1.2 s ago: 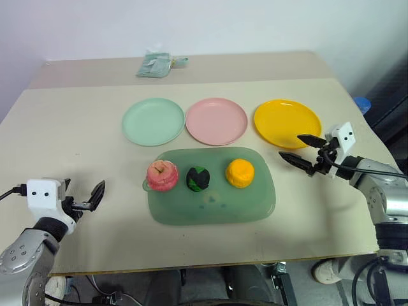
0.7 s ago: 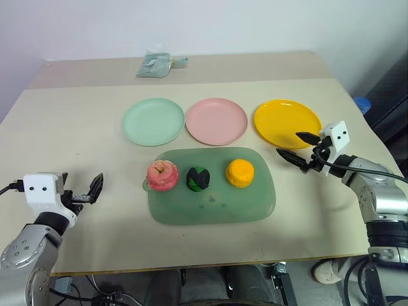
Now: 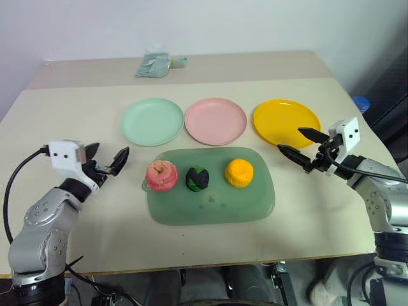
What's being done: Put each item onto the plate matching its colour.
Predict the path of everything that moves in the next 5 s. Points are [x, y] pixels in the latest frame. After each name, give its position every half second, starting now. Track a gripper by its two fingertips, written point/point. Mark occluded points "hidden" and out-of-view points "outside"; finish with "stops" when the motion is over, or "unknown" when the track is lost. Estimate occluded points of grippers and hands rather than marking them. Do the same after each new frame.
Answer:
pink apple: [163, 175] [163, 175] [164, 174] [172, 150] [201, 110] [208, 115] [215, 120] stops
green and black ball: [198, 178] [198, 178] [198, 178] [198, 178] [198, 178] [198, 178] [198, 178] [184, 163] [165, 143] [154, 132] [154, 132]
yellow round fruit: [240, 173] [240, 173] [240, 173] [240, 173] [240, 173] [240, 173] [240, 173] [240, 173] [240, 173] [242, 170] [248, 159]
left gripper: [99, 143]/[128, 147] [122, 148]/[147, 160] [146, 157]/[166, 174] [165, 138]/[183, 153] [194, 101]/[212, 112] [201, 129]/[215, 149] [208, 157]/[219, 187] [184, 147]/[198, 167] [158, 126]/[177, 132] [138, 116]/[162, 117] [166, 149]/[186, 165]
right gripper: [298, 128]/[277, 145] [283, 134]/[266, 155] [272, 149]/[257, 172] [264, 151]/[249, 174] [258, 144]/[244, 168] [263, 146]/[248, 169] [268, 147]/[252, 170] [267, 148]/[251, 170] [265, 147]/[249, 169] [264, 147]/[247, 168] [262, 148]/[246, 165]

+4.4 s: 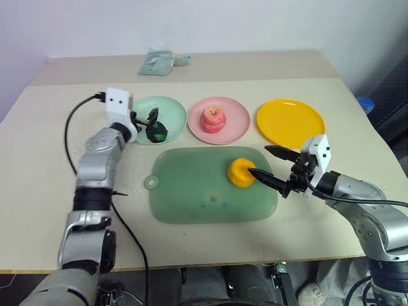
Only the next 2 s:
yellow round fruit: [240, 173] [247, 161] [260, 145] [288, 117] [286, 117]
left gripper: [132, 110]/[157, 108] [161, 142]/[182, 156] [181, 168]/[199, 193] [149, 168]/[171, 186] [54, 169]/[89, 173]
right gripper: [264, 147]/[247, 168] [263, 148]/[246, 165] [267, 142]/[251, 154] [291, 120]/[276, 126] [303, 142]/[284, 159]

